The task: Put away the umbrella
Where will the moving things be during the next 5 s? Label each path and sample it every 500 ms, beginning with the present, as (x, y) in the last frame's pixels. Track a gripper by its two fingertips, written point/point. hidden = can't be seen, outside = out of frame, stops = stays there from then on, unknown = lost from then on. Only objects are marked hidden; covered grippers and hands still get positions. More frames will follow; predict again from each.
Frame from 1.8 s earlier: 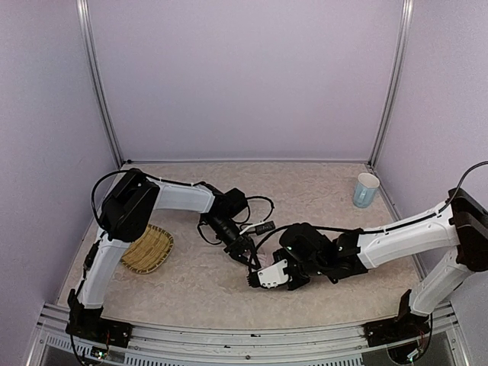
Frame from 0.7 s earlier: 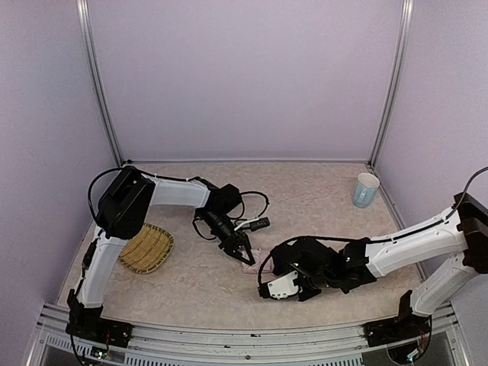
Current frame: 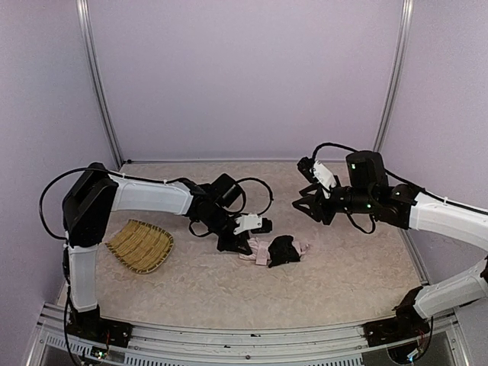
pink and black folded umbrella: (274, 251) (274, 262) (280, 252) (277, 253) (271, 263) (270, 264) (269, 263) (270, 264) (270, 265) (270, 265) (273, 263)
robot's left gripper: (250, 248)/(250, 252) (250, 244)/(250, 249) (254, 243)/(253, 250) (248, 247)/(249, 250) (247, 264)/(248, 265) (246, 265)/(247, 266) (238, 245)/(241, 260) (249, 235)/(251, 269) (223, 175)/(247, 206) (239, 249)/(245, 282) (251, 258)/(253, 275)
robot's right gripper: (294, 204)/(301, 194) (284, 227)/(292, 215) (273, 238)/(280, 220) (286, 212)/(300, 188) (277, 272)/(275, 237) (270, 271)/(266, 244) (271, 271)/(269, 253) (269, 250)/(275, 219) (294, 204)/(311, 190) (286, 247)/(302, 240) (291, 255)/(306, 249)

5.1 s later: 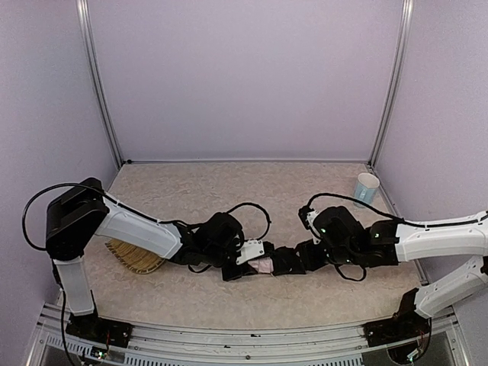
pink and black folded umbrella: (274, 262) (269, 237) (269, 237) (270, 237) (276, 241) (277, 251) (277, 252) (276, 252) (275, 254) stops
robot's left gripper: (254, 261)/(255, 271) (252, 247)/(257, 252) (252, 249)/(258, 252) (254, 247)/(260, 251) (256, 251)/(261, 257) (253, 258)/(257, 265) (253, 258)/(257, 265) (253, 259)/(257, 266) (252, 261)/(255, 269) stops
robot's right gripper: (293, 254)/(307, 248) (280, 255)/(293, 248) (277, 236)/(280, 234) (286, 231)/(286, 231) (299, 234)/(299, 234) (319, 221)/(325, 218) (279, 226)/(286, 216) (280, 244)/(283, 241) (284, 238)/(284, 238) (290, 241)/(290, 241) (300, 248)/(300, 248)

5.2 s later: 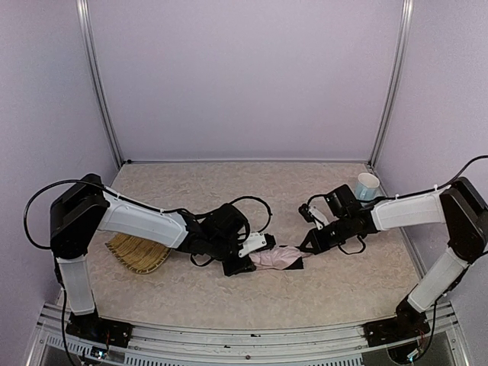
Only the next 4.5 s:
pink and black folded umbrella: (275, 258) (274, 253) (273, 251) (271, 247) (269, 250) (265, 240) (265, 239) (268, 246) (267, 250) (265, 251)
robot's left gripper: (249, 259)/(252, 268) (247, 257)/(250, 265) (247, 256)/(250, 265) (247, 251)/(250, 258) (246, 254)/(249, 262) (244, 248)/(248, 255) (244, 247)/(248, 255) (244, 249)/(247, 257) (237, 243)/(246, 272) (211, 213)/(226, 244)
robot's right gripper: (302, 248)/(302, 248) (313, 252)/(322, 250) (295, 247)/(301, 248) (299, 254)/(299, 254) (297, 255)/(297, 255) (295, 243)/(295, 243) (293, 246)/(293, 246) (317, 252)/(324, 252) (320, 232)/(335, 231) (333, 206)/(359, 205)

